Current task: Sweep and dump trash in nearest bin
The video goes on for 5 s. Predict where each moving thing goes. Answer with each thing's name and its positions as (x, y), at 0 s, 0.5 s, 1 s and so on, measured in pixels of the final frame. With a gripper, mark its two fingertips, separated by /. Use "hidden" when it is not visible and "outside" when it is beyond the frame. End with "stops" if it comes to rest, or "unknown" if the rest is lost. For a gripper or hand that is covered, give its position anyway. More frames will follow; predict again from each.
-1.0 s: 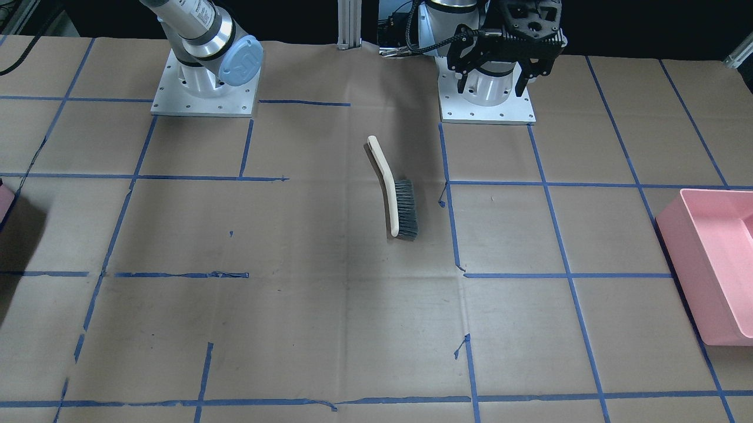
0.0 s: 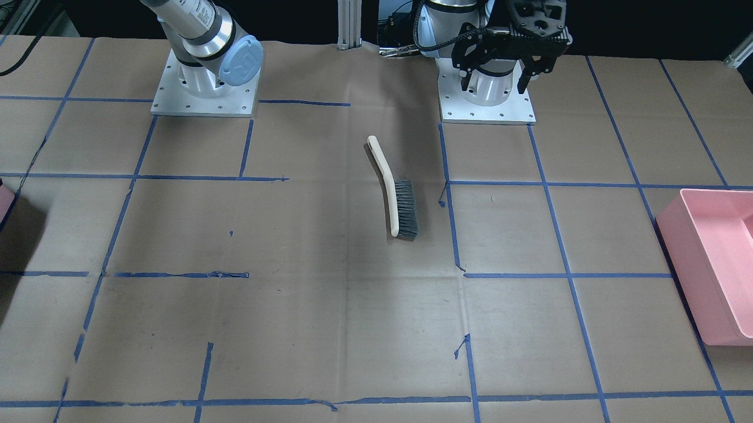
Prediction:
white plastic dustpan: hidden hidden hidden hidden hidden (32, 223) (79, 240) (170, 272) (266, 308) (322, 328) (338, 330)
robot's left gripper: (526, 94)/(474, 93) (546, 108)/(493, 109) (552, 121)/(496, 121) (544, 123)/(488, 121) stops
robot's right gripper: outside outside outside outside outside outside (62, 177)/(40, 183) (174, 207)/(155, 212) (266, 240)/(247, 244) (338, 269)/(321, 272) (344, 271)/(328, 273)

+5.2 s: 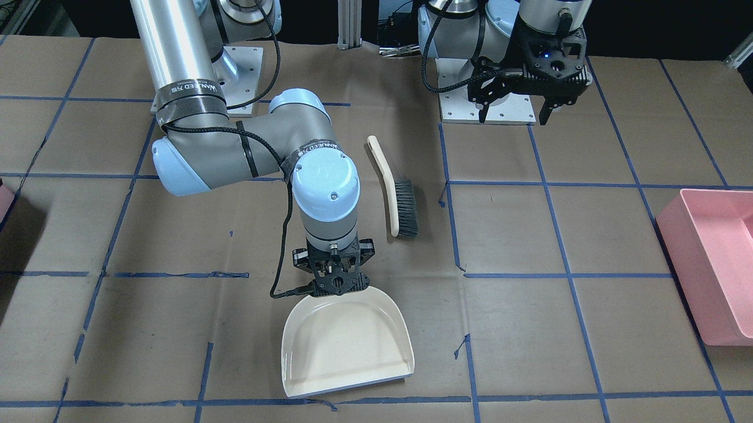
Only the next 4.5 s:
robot's right gripper: (342, 273)/(327, 275) (340, 278)/(325, 279) (343, 282)/(327, 283) (351, 282)/(320, 284) (339, 281)/(290, 285) (261, 229)/(205, 236) (203, 168)/(142, 173) (208, 135)/(150, 137) stops

